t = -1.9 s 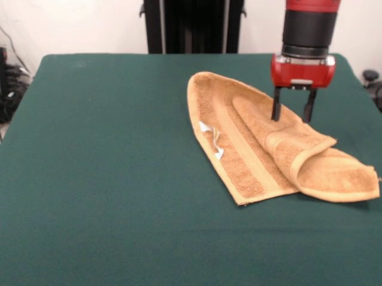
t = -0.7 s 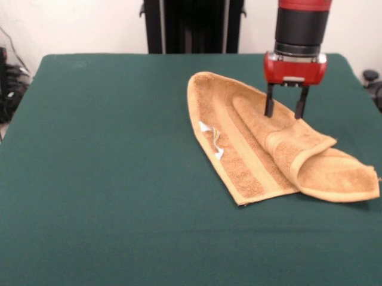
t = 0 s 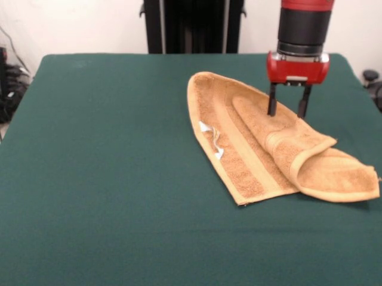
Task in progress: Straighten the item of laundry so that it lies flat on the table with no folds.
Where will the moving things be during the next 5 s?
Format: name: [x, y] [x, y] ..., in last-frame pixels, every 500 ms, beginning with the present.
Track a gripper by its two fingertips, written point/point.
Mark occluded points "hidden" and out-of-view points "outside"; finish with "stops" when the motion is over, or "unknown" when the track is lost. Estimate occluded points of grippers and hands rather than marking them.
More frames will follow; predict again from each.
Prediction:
gripper: [298, 116]/[276, 115] [309, 113]/[287, 112] [315, 111]/[294, 110] [300, 114]/[281, 114] [299, 114]/[280, 114] [297, 106]/[278, 106] [313, 83]/[293, 84] [308, 85]/[288, 85] [289, 95]/[270, 94] [283, 98]/[265, 97] [284, 98]/[265, 97]

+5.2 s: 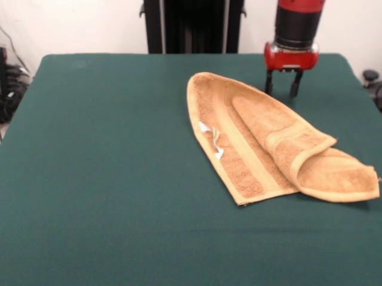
gripper: [288, 97]/[270, 96] [313, 91]/[294, 91] [324, 78]/[303, 79] [293, 80]/[271, 78] [276, 97]/[255, 96] [272, 106]/[252, 105] [272, 110]/[253, 109] [276, 108]/[257, 107] [292, 96]/[278, 95] [286, 94]/[286, 94] [284, 95]/[283, 95]

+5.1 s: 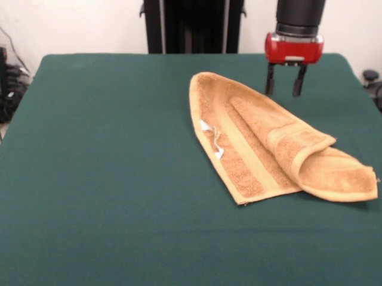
gripper: [290, 95]/[277, 95] [294, 95]/[274, 94] [295, 95]/[275, 94] [286, 87]/[265, 86] [270, 94]/[250, 92] [266, 110]/[247, 108] [267, 110]/[248, 108] [267, 110]/[248, 108] [270, 110]/[251, 108] stops

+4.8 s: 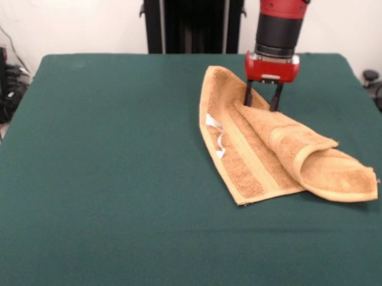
orange towel: [273, 146] [274, 146] [277, 147] [278, 147] [279, 148] [285, 148] [288, 148] stops
gripper: [271, 111]/[252, 109] [274, 112]/[255, 109] [280, 113]/[261, 110] [282, 113]/[262, 110] [285, 114]/[266, 111] [302, 114]/[282, 111] [310, 115]/[290, 112] [308, 116]/[288, 112] [301, 112]/[301, 112] [302, 111]/[302, 111] [304, 105]/[304, 105]

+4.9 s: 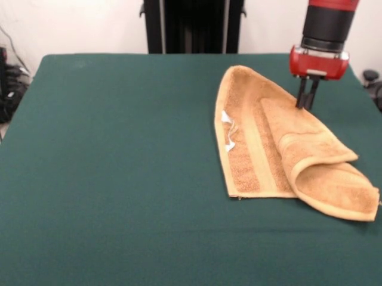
orange towel: [288, 147] [288, 144] [286, 136] [283, 151] [282, 154] [282, 154] [283, 155] [284, 159] stops
gripper: [304, 108]/[304, 108] [299, 87]/[299, 87] [284, 62]/[284, 62] [229, 40]/[229, 40] [205, 10]/[205, 10] [199, 41]/[199, 41] [236, 94]/[236, 94] [243, 107]/[243, 107] stops

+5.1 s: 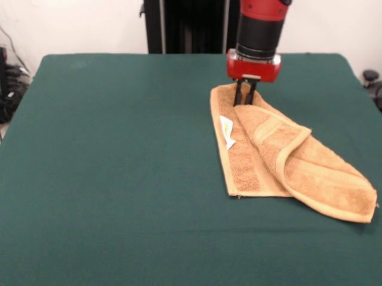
gripper: [245, 107]/[242, 107] [242, 87]/[232, 85] [235, 42]/[224, 40] [218, 34]/[218, 34] [216, 36]/[216, 36] [214, 38]/[214, 38] [219, 40]/[219, 40] [222, 43]/[222, 43] [223, 43]/[223, 43] [217, 43]/[217, 43] [209, 44]/[206, 44]

